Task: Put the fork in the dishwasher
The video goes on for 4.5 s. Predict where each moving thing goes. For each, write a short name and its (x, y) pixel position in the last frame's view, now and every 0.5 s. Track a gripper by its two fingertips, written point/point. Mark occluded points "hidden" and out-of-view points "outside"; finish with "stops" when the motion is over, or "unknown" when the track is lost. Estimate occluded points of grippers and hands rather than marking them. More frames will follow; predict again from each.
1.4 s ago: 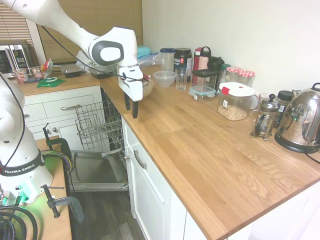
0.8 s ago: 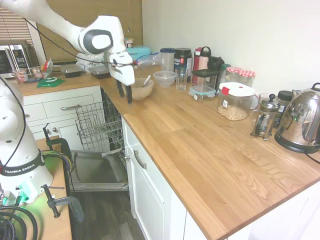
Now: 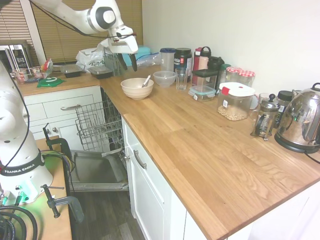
metal fork: (143, 85) (143, 85) (143, 85) (143, 85) (143, 85) (137, 81) (114, 74) (95, 87) (94, 109) (95, 115)
gripper: (138, 71)/(130, 70) (147, 84)/(139, 82) (149, 84)/(141, 82) (149, 84)/(144, 83) (147, 86)/(145, 85) (145, 80)/(145, 80) (123, 58)/(122, 58) (99, 81)/(98, 81) (97, 110)/(97, 110) (101, 106)/(99, 107)

